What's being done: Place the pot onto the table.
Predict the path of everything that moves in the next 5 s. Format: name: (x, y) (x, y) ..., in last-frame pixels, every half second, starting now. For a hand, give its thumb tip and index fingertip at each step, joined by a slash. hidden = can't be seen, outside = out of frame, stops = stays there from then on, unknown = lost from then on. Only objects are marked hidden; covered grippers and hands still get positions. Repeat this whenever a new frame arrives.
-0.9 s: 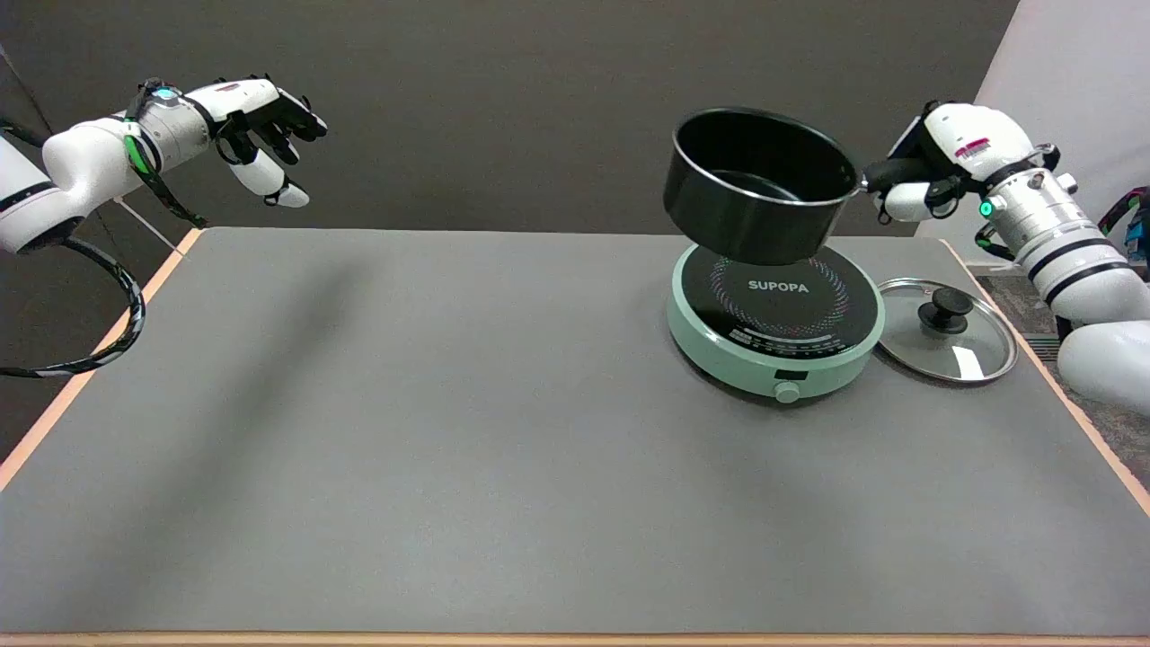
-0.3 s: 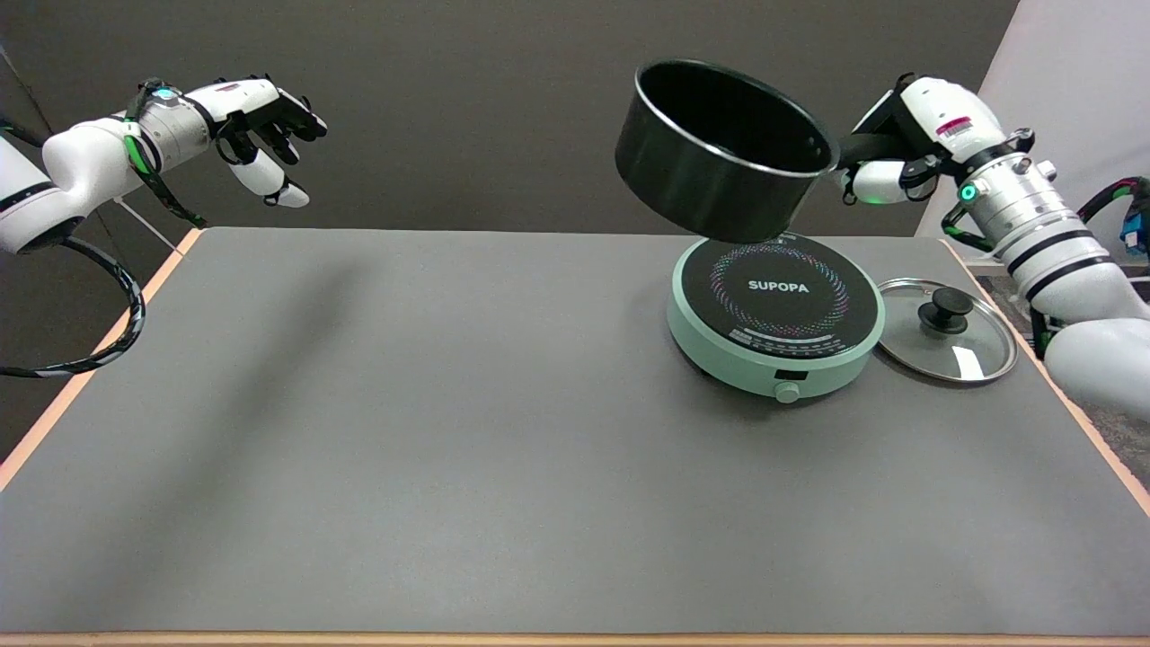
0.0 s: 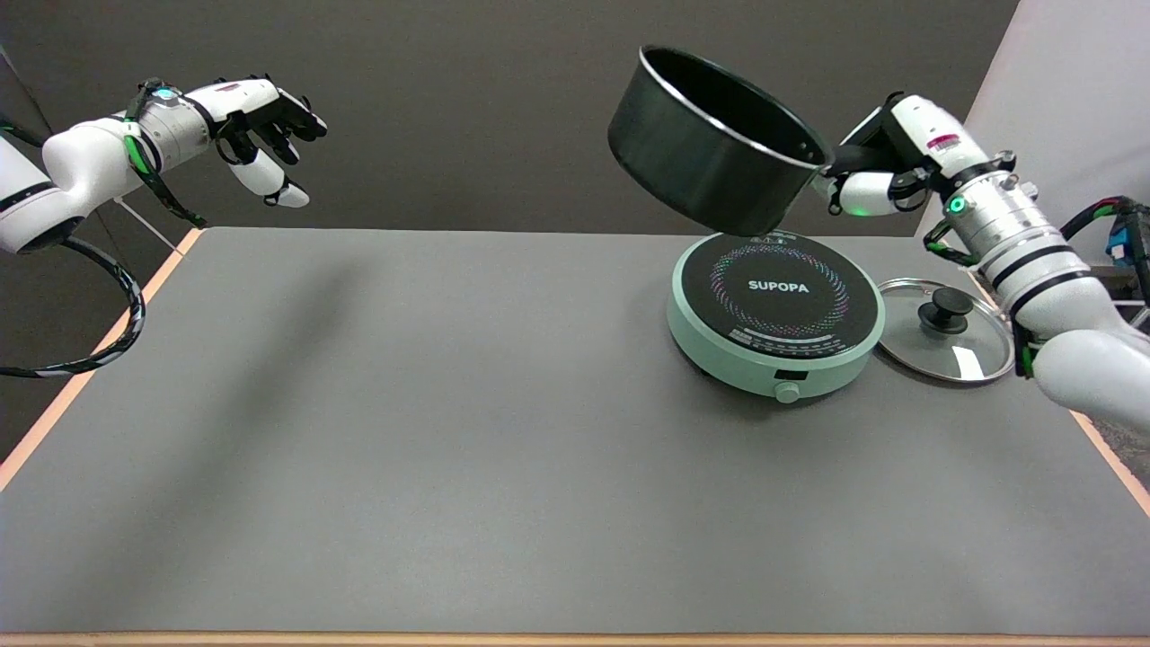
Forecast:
black saucepan: (724, 142) (739, 111) (755, 83) (764, 69) (737, 82) (670, 124) (579, 188) (504, 253) (452, 299) (412, 321) (391, 326)
right robot hand: (821, 185)/(836, 156) (810, 187)/(828, 162) (818, 171)/(839, 146) (818, 163)/(842, 138) (804, 169)/(826, 138) (765, 187)/(777, 150) (699, 212)/(697, 175) (632, 244)/(626, 209) (578, 270)/(573, 238) (537, 285)/(532, 255) (512, 292)/(511, 263)

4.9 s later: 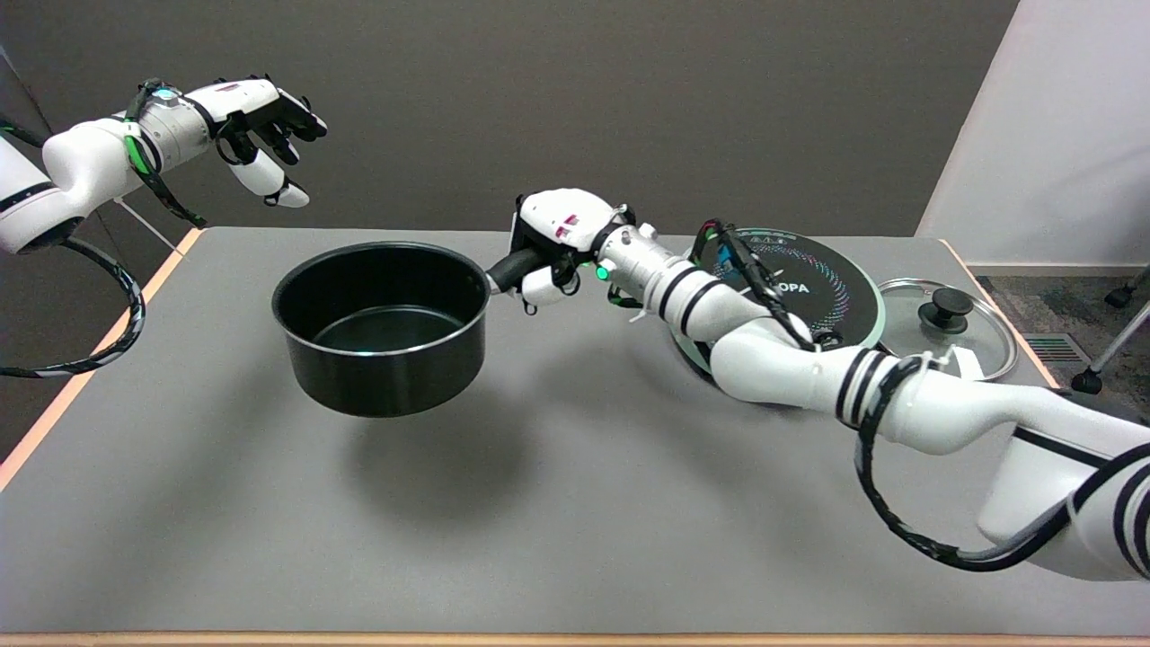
black saucepan: (392, 325) (388, 329) (400, 339) (398, 357) (391, 377) stops
right robot hand: (514, 289)/(512, 261) (507, 302)/(509, 275) (514, 316)/(519, 289) (511, 331)/(516, 304) (503, 345)/(507, 318) (504, 352)/(509, 325) (505, 359)/(509, 327) (525, 383)/(491, 277) (546, 351)/(491, 204) (584, 297)/(522, 108) (644, 250)/(633, 39)

